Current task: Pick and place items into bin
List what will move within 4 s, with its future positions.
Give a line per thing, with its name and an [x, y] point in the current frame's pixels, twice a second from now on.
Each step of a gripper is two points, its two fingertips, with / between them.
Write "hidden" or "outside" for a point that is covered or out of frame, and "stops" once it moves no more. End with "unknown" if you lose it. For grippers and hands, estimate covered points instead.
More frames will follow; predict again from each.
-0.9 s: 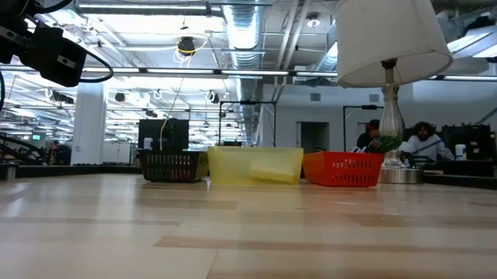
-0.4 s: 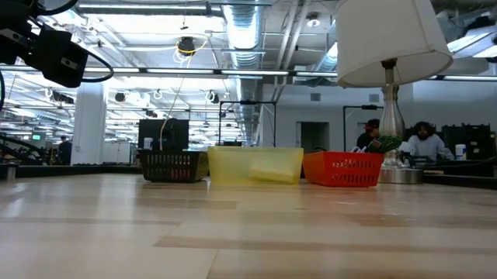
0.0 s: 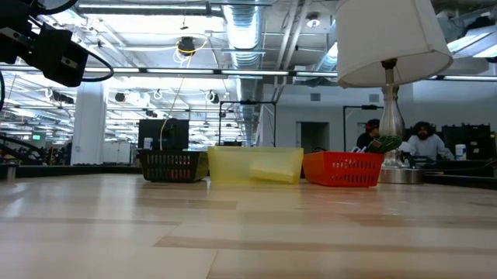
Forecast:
robot's left gripper: [66, 36]/[26, 13] outside outside [53, 5]/outside [45, 65]/outside stops

